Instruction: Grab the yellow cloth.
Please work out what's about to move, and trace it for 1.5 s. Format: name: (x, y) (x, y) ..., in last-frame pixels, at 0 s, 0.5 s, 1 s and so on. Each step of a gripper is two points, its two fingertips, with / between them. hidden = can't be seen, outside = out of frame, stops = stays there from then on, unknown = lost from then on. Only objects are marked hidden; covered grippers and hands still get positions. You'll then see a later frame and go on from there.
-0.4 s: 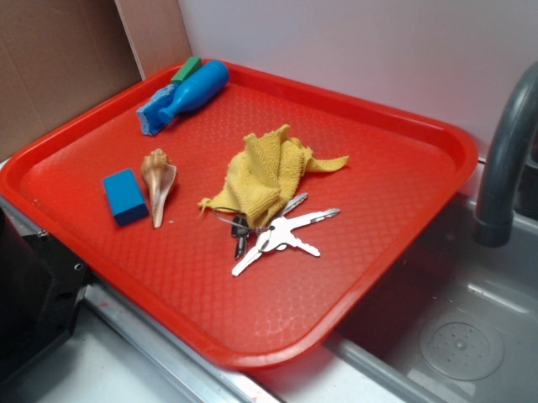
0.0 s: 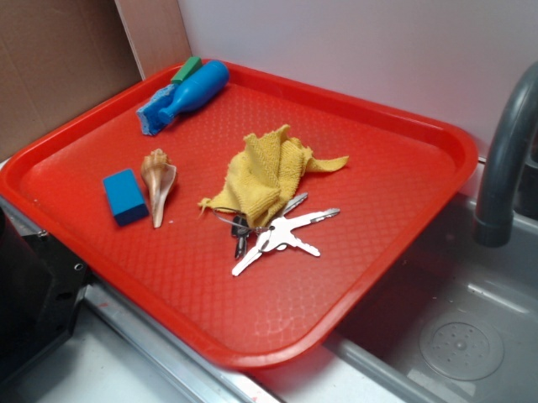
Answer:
yellow cloth: (266, 175) (266, 175) (265, 179) (249, 164)
black robot gripper: outside (154, 76)/(214, 81) (209, 140)/(265, 151) (219, 146)/(260, 159)

